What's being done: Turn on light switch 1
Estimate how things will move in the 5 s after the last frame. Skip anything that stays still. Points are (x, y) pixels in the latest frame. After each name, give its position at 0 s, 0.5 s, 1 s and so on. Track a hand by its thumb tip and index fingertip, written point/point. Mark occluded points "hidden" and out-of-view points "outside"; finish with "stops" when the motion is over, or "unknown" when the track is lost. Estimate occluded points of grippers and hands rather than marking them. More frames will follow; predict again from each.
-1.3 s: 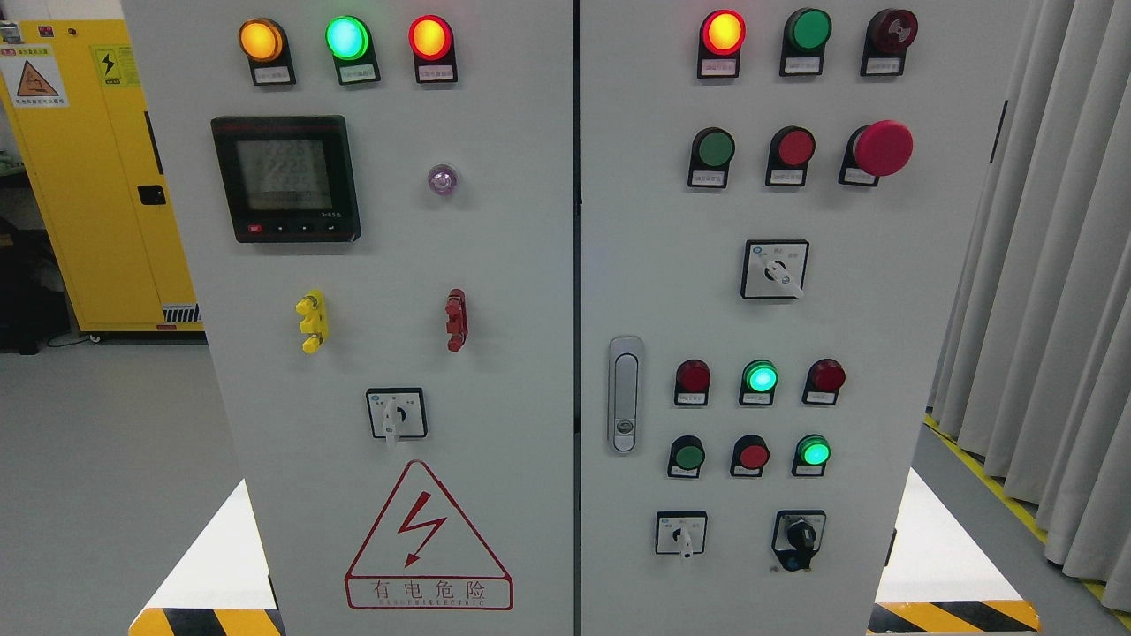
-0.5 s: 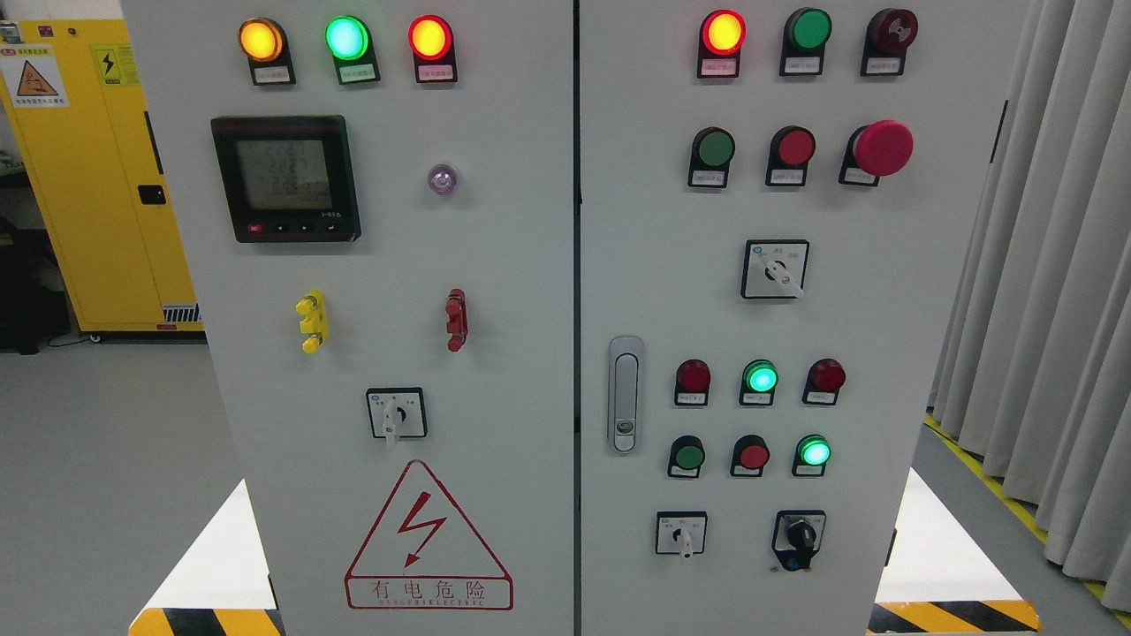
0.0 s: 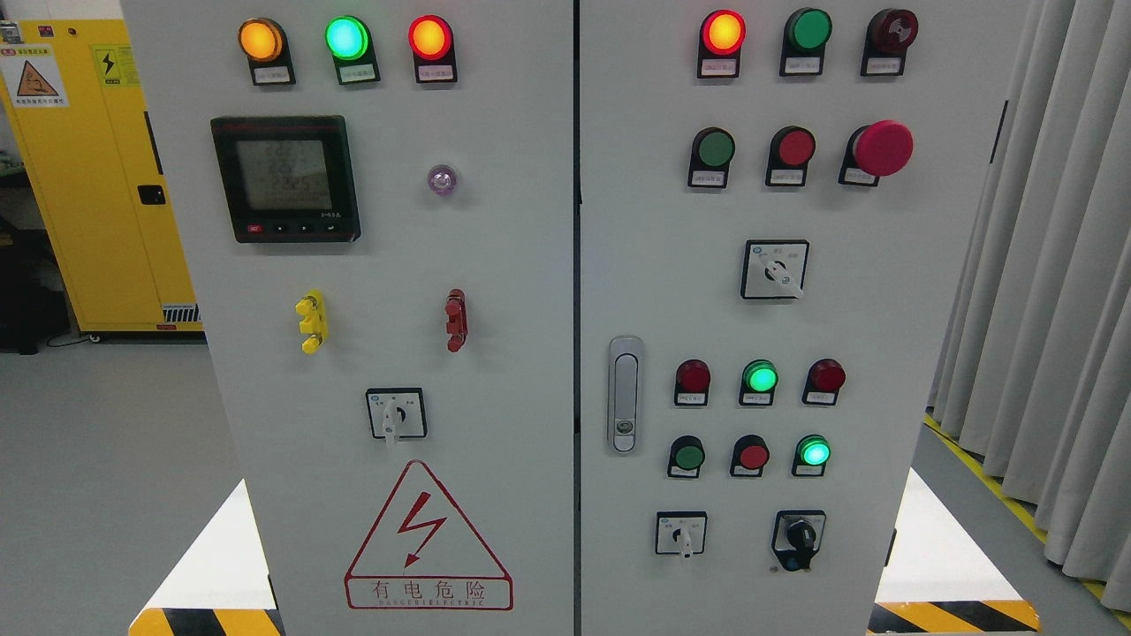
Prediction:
grey robot hand: outside outside outside outside outside (368, 578)/(350, 587) (372, 539)/(351, 548) (384, 508)/(359, 516) (392, 487)/(365, 497) (395, 469)/(367, 481) (397, 453)/(369, 465)

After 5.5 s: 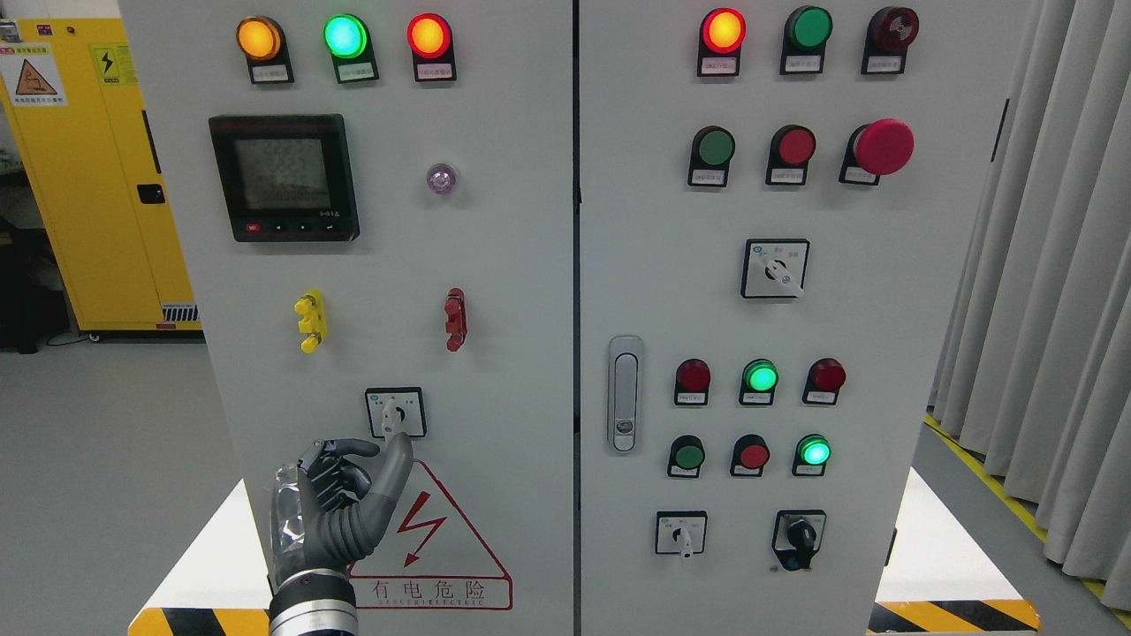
grey robot hand: (401, 436)/(375, 449) (402, 430)/(378, 444) (403, 423)/(380, 439) (403, 419)/(380, 435) (403, 417)/(380, 432) stops

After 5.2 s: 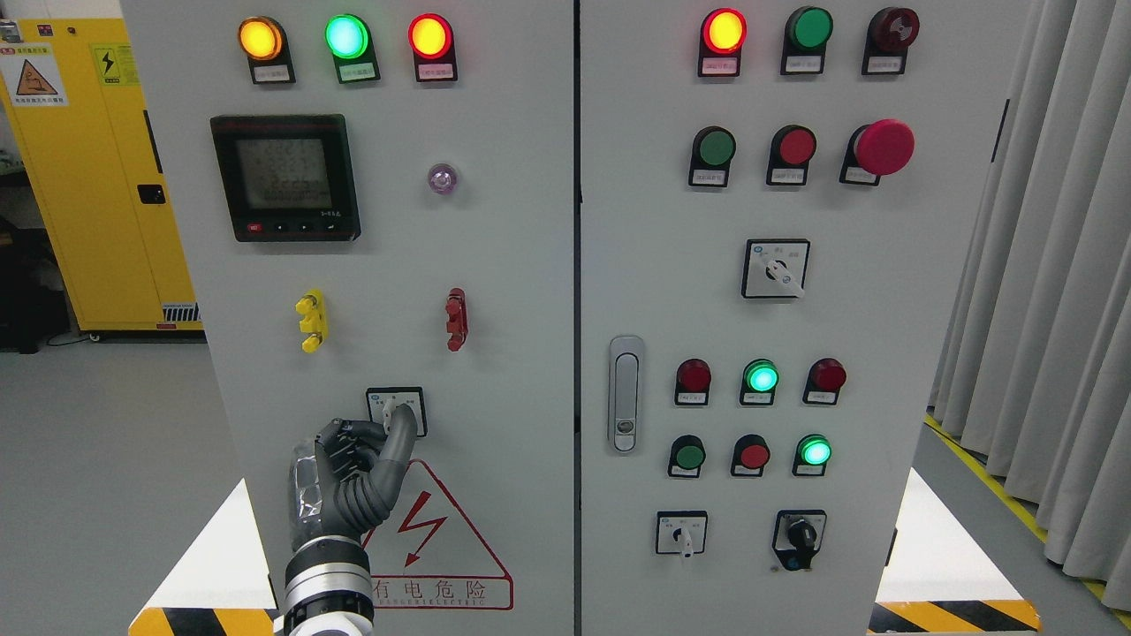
grey robot hand: (403, 408)/(382, 429) (402, 408)/(382, 431) (402, 408)/(383, 433) (400, 408)/(383, 435) (396, 406)/(380, 435) (399, 405)/(382, 436) (408, 403)/(386, 441) (405, 419)/(384, 453) (386, 475)/(368, 500) outside outside

